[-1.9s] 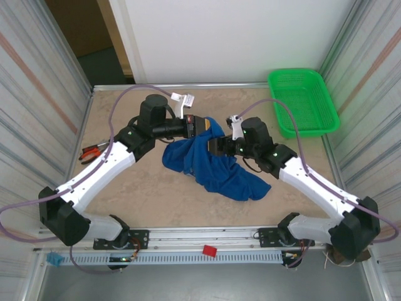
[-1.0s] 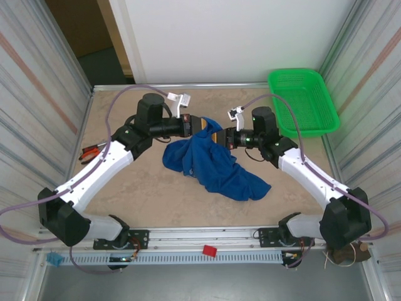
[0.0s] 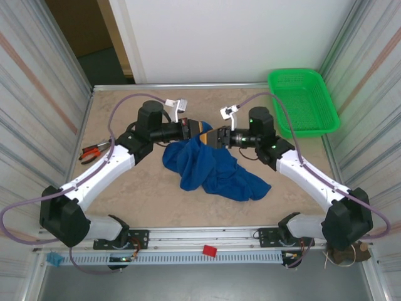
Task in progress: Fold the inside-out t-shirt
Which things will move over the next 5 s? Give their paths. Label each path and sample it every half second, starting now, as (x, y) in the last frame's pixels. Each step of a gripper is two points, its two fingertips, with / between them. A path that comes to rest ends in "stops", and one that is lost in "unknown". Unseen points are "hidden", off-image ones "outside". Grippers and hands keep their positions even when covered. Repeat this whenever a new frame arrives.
blue t-shirt: (213, 166) (214, 166) (214, 166) (214, 165) (215, 163) (217, 163) (222, 164) (220, 164) (217, 164) (217, 163) (214, 156)
robot's left gripper: (203, 127)/(203, 127) (205, 127)/(205, 127) (206, 125)/(206, 125) (197, 128)/(197, 128) (179, 128)/(187, 127) (195, 140)/(205, 134) (207, 155)/(207, 155) (188, 141)/(198, 144) (203, 134)/(211, 140) (217, 137)/(217, 137) (209, 111)/(209, 111)
robot's right gripper: (201, 137)/(206, 134) (208, 134)/(216, 132) (205, 137)/(208, 136) (207, 132)/(207, 132) (217, 128)/(217, 128) (214, 128)/(214, 128) (217, 120)/(217, 120) (216, 124)/(216, 124) (215, 128)/(215, 128) (215, 128)/(215, 128) (209, 145)/(212, 143)

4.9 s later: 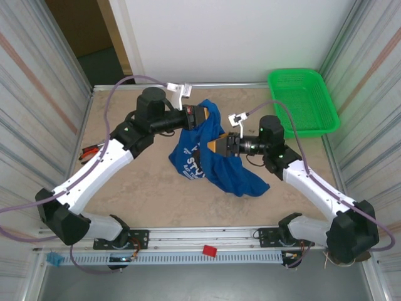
robot's left gripper: (209, 112)/(209, 112) (204, 119)/(204, 119) (206, 124)/(206, 124) (204, 123)/(209, 118) (193, 121)/(204, 118) (212, 124)/(213, 124) (207, 119)/(207, 119) (208, 120)/(208, 119) (202, 125)/(204, 124) (189, 125)/(195, 125) (213, 133)/(218, 132)
robot's right gripper: (209, 144)/(212, 140) (233, 133)/(234, 133) (213, 134)/(225, 130) (214, 130)/(214, 130) (224, 131)/(224, 131) (227, 131)/(227, 131) (225, 131)/(236, 130) (215, 128)/(222, 126) (219, 129)/(219, 128) stops

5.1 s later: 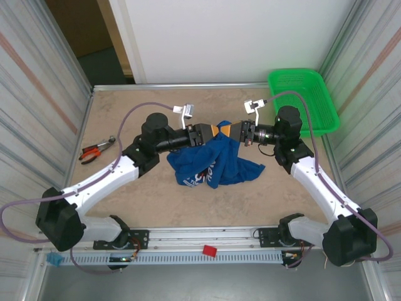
blue t-shirt: (214, 159) (214, 159) (214, 162) (214, 160) (214, 159) (213, 161) (213, 165) (213, 169) (215, 170) (215, 170) (214, 165)
robot's left gripper: (213, 132)/(218, 131) (220, 133)/(220, 133) (217, 126)/(217, 126) (217, 119)/(217, 119) (218, 119)/(218, 119) (192, 119)/(200, 118) (223, 131)/(223, 131) (194, 113)/(194, 113) (206, 145)/(214, 145) (211, 148)/(219, 149) (219, 138)/(219, 138)
robot's right gripper: (222, 128)/(222, 128) (222, 128)/(222, 128) (224, 133)/(227, 132) (226, 132)/(230, 130) (221, 126)/(221, 126) (229, 131)/(229, 131) (228, 135)/(228, 135) (231, 161)/(231, 161) (225, 156)/(225, 156) (222, 155)/(222, 155) (220, 156)/(226, 153)

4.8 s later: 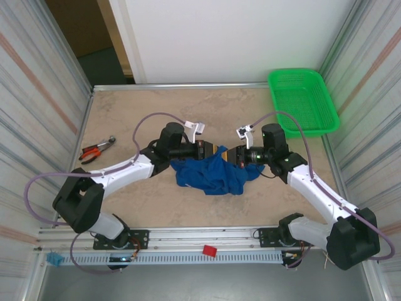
blue t-shirt: (216, 170) (212, 157) (213, 161) (214, 164) (213, 164) (211, 159) (203, 149) (200, 155) (206, 153) (228, 157) (229, 157)
robot's left gripper: (217, 149)/(217, 149) (215, 105)/(215, 105) (208, 120)/(208, 120) (204, 153)/(216, 157) (187, 159)/(200, 160) (201, 145)/(201, 145) (202, 127)/(203, 127) (204, 129)/(204, 129) (183, 131)/(193, 129) (171, 173)/(182, 169) (183, 166)/(194, 161)
robot's right gripper: (222, 155)/(222, 155) (212, 152)/(218, 149) (230, 129)/(241, 129) (239, 158)/(251, 160) (246, 161)/(259, 165) (248, 168)/(260, 173) (227, 145)/(238, 145) (203, 140)/(215, 135) (238, 124)/(238, 124) (253, 127)/(253, 127) (255, 127)/(255, 127)

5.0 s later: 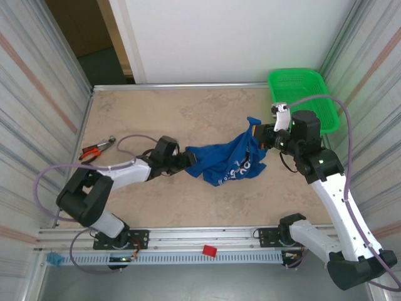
blue t-shirt: (229, 157) (216, 104) (209, 63) (245, 94) (249, 117) (235, 122) (231, 123) (231, 125) (240, 124) (246, 125) (247, 125)
robot's left gripper: (183, 166)/(194, 161) (183, 125)/(183, 125) (131, 13)/(131, 13) (144, 71)/(150, 64) (190, 142)/(199, 138) (206, 149)/(216, 146) (189, 146)/(200, 141) (202, 144)/(210, 140) (204, 125)/(204, 125) (204, 140)/(212, 134) (230, 131)/(234, 127)
robot's right gripper: (255, 127)/(255, 127) (273, 94)/(273, 94) (283, 42)/(283, 42) (272, 58)/(272, 58) (256, 65)/(256, 65) (248, 68)/(248, 68) (246, 71)/(246, 71) (245, 74)/(245, 74) (265, 69)/(265, 69) (264, 72)/(264, 72) (264, 76)/(264, 76)

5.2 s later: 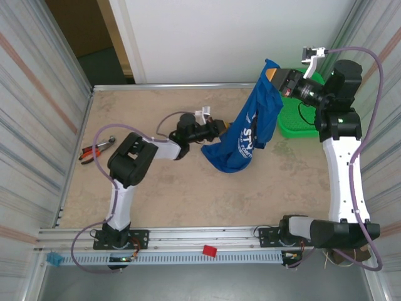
blue t-shirt: (247, 125) (244, 118) (240, 111) (237, 106) (222, 90) (204, 83) (207, 125) (207, 133) (207, 133) (209, 130) (211, 127)
robot's left gripper: (228, 125)/(228, 125) (168, 42)/(171, 38) (213, 119)/(222, 119) (221, 114)/(221, 114) (168, 60)/(168, 60) (172, 112)/(173, 112) (153, 159)/(165, 154) (143, 164)/(155, 154) (141, 171)/(154, 160) (148, 169)/(151, 166) (131, 132)/(131, 132)
robot's right gripper: (269, 71)/(269, 71) (265, 36)/(265, 36) (254, 37)/(254, 37) (254, 49)/(254, 49) (259, 42)/(259, 42) (241, 112)/(245, 113) (257, 156)/(267, 162) (248, 166)/(258, 173) (248, 168)/(256, 173) (257, 161)/(257, 161) (295, 139)/(295, 139)

